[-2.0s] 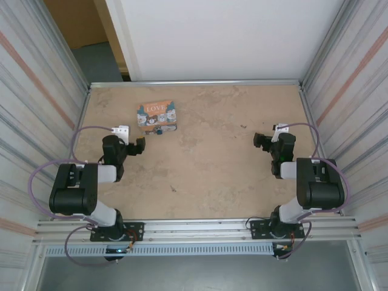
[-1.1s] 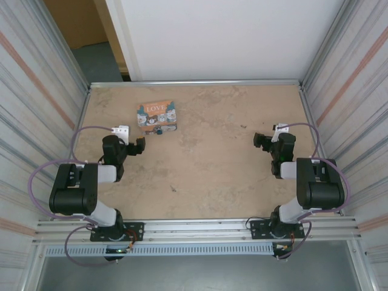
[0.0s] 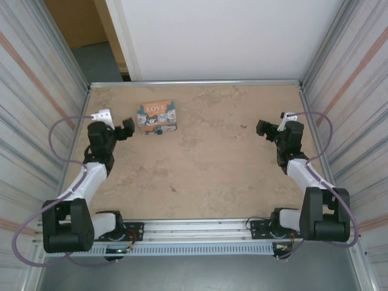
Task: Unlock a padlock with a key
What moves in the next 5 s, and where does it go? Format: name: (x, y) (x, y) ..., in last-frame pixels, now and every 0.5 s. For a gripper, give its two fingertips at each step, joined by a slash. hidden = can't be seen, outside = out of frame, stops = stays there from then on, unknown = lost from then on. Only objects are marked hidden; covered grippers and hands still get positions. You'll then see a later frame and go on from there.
orange LOVE box: (157, 117) (157, 117) (157, 117) (158, 117) (166, 118) (185, 130) (202, 140) (206, 142) stops
small blue padlock: (159, 132) (159, 132) (159, 132) (159, 132) (167, 132) (184, 144) (198, 155) (203, 158) (203, 158) hidden hidden
robot's left gripper: (102, 122)/(123, 117) (114, 127)/(128, 116) (125, 118)/(135, 108) (137, 115)/(145, 108) (147, 115)/(155, 110) (170, 124)/(180, 121) (184, 131)/(196, 129) (179, 131)/(194, 128) (158, 143)/(173, 141) (131, 166)/(147, 160) (121, 175)/(137, 167)
robot's right gripper: (264, 120)/(283, 125) (217, 112)/(234, 117) (186, 111)/(201, 116) (172, 109)/(183, 112) (175, 113)/(185, 116) (196, 129)/(207, 133) (208, 141)/(220, 145) (214, 135)/(231, 139) (201, 155)/(217, 153) (176, 179)/(188, 174) (168, 188)/(178, 182)

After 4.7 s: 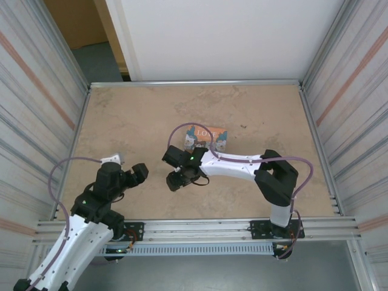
robot's left gripper: (125, 171)/(141, 164) (120, 175)/(136, 167) (120, 175)/(137, 167) (120, 175)/(137, 167) (120, 175)/(137, 167) (121, 175)/(137, 167) (137, 161)/(149, 156) (162, 150)/(171, 148) (169, 149)/(174, 148) (171, 149)/(174, 149) (172, 147)/(172, 147)
robot's right gripper: (172, 184)/(183, 178) (169, 190)/(177, 184) (171, 190)/(177, 186) (171, 189)/(175, 187) (172, 189)/(175, 187) (174, 187)/(175, 187) (179, 168)/(179, 168) (179, 159)/(179, 159) (179, 158)/(179, 158) (179, 157)/(179, 157) (180, 155)/(181, 155)

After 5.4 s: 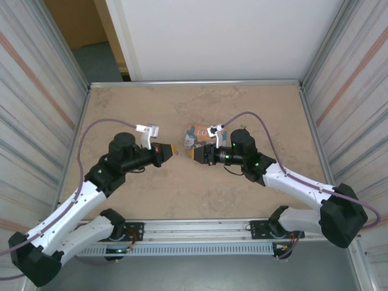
small metal key: (176, 153) (178, 153) (179, 153) (179, 153) (184, 152) (202, 149) (219, 146) hidden hidden hidden hidden
robot's left gripper: (173, 143)/(173, 143) (176, 144)/(176, 144) (176, 143)/(176, 143) (176, 143)/(177, 143) (174, 142)/(178, 143) (170, 141)/(178, 143) (181, 150)/(191, 149) (187, 153)/(198, 150) (186, 146)/(196, 142) (182, 145)/(192, 142) (179, 154)/(191, 154)
robot's right gripper: (189, 150)/(192, 149) (181, 155)/(184, 153) (179, 155)/(180, 153) (178, 153)/(179, 153) (182, 152)/(182, 152) (205, 149)/(205, 149) (222, 147)/(222, 147) (217, 143)/(217, 143) (213, 144)/(213, 144) (210, 144)/(211, 144) (205, 139)/(205, 139)

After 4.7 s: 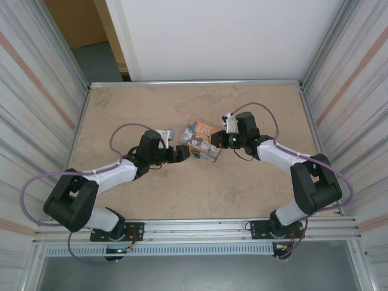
small blue padlock: (198, 155) (198, 155) (198, 155) hidden hidden hidden hidden hidden hidden hidden (203, 161)
small metal key: hidden hidden hidden hidden hidden hidden hidden hidden hidden (219, 165) (213, 172)
robot's left gripper: (178, 149)/(189, 148) (181, 155)/(192, 156) (186, 155)/(196, 156) (191, 151)/(199, 153) (197, 153)/(203, 155) (196, 152)/(202, 154) (197, 152)/(202, 153) (199, 153)/(202, 154) (197, 156)/(201, 155) stops
robot's right gripper: (209, 138)/(209, 138) (204, 139)/(204, 139) (204, 139)/(205, 139) (204, 139)/(204, 139) (204, 140)/(204, 140) (204, 140)/(204, 140) (204, 139)/(204, 139) (204, 139)/(204, 139) (222, 143)/(222, 143) (220, 165)/(220, 165) (214, 172)/(214, 172)

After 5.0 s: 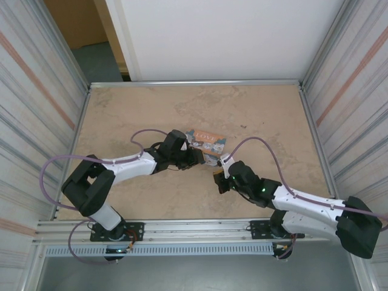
small metal key: (213, 172) (211, 169) (210, 168) (210, 167) (210, 165) (210, 165) (209, 165) (209, 164) stops
robot's right gripper: (214, 172)/(214, 172) (212, 170)/(212, 170) (212, 168)/(213, 168) (213, 167)/(213, 167) (213, 166)/(213, 166) (212, 166)/(212, 166) (211, 166)/(211, 166) (212, 166)/(212, 166) (212, 165)/(212, 165) stops

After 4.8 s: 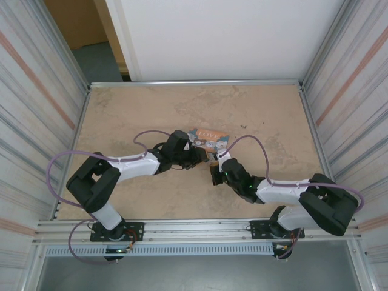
robot's left gripper: (204, 156)/(207, 154) (204, 154)/(207, 152) (203, 152)/(206, 150) (202, 152)/(205, 150) (204, 157)/(206, 155) (205, 163)/(210, 159) (191, 160)/(198, 155) (186, 162)/(192, 156) (186, 160)/(191, 155) (190, 162)/(194, 157) (197, 161)/(200, 157)
robot's right gripper: (211, 164)/(211, 164) (211, 162)/(211, 162) (207, 158)/(207, 157) (206, 157)/(206, 157) (208, 163)/(208, 163) (209, 165)/(209, 165) (208, 165)/(208, 165) (206, 167)/(206, 167) stops

